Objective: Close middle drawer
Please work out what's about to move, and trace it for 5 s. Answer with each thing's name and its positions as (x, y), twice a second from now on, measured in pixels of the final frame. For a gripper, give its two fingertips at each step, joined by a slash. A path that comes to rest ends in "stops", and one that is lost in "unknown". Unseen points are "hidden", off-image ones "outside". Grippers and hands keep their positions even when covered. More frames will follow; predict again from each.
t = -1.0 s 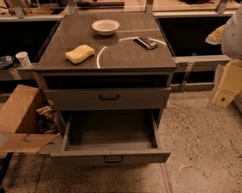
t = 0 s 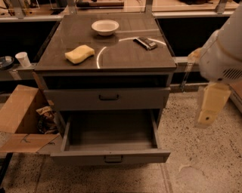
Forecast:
robot gripper: (189, 58)/(202, 126) (177, 83)/(191, 147) (165, 108)/(180, 167) (156, 128)/(170, 181) (154, 140)/(166, 178) (151, 157)/(157, 172) (149, 165)/(152, 169) (148, 167)/(151, 169) stops

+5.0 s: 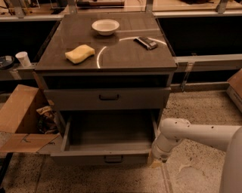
grey drawer with black handle: (112, 139) (112, 137) (112, 132) (112, 132) (112, 132) (111, 130) (111, 129) (111, 127) (111, 127) (111, 126) (111, 124)
robot gripper: (149, 165)/(152, 167) (147, 157)/(154, 177) (147, 146)/(157, 182) (145, 151)/(152, 173) (145, 154)/(147, 160) (144, 152)/(146, 156) (143, 149)/(145, 152) (143, 148)/(145, 150) (143, 149)/(145, 150) (141, 141)/(147, 155) (141, 134)/(149, 158)

